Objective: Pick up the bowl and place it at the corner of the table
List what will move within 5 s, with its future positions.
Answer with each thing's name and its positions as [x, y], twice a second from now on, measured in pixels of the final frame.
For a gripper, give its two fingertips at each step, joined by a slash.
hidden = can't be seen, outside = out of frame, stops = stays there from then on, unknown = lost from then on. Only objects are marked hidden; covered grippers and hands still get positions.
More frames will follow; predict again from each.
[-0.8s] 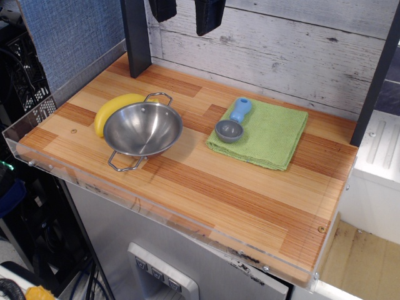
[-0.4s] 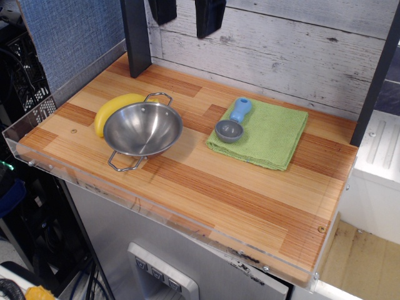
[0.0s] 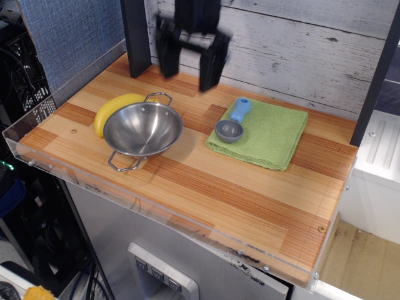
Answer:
steel bowl with handles: [143, 129] [138, 121] [148, 121] [133, 133] [146, 144] [201, 154] [246, 165] [266, 172] [268, 179] [262, 196] [250, 206]
yellow toy banana: [119, 109] [90, 103] [94, 102] stops
gray scoop with blue handle: [233, 122] [233, 122] [233, 122] [233, 122] [233, 122] hidden [273, 124] [273, 124] [273, 124] [273, 124] hidden
black robot gripper: [170, 77]/[206, 91] [147, 133]/[178, 149] [154, 145]/[171, 161] [146, 151]/[160, 163] [163, 160]/[174, 170] [217, 174]/[226, 184] [262, 189]/[272, 202] [285, 198]/[296, 211] [289, 203]/[302, 215] [276, 225]/[299, 242] [238, 226]/[286, 261]

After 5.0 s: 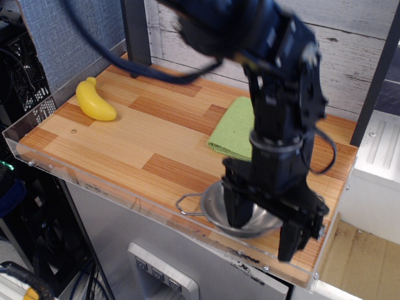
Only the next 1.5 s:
black robot gripper: [238, 226]/[286, 261] [220, 163]/[272, 195] [200, 143]/[249, 172] [179, 123]/[226, 148]

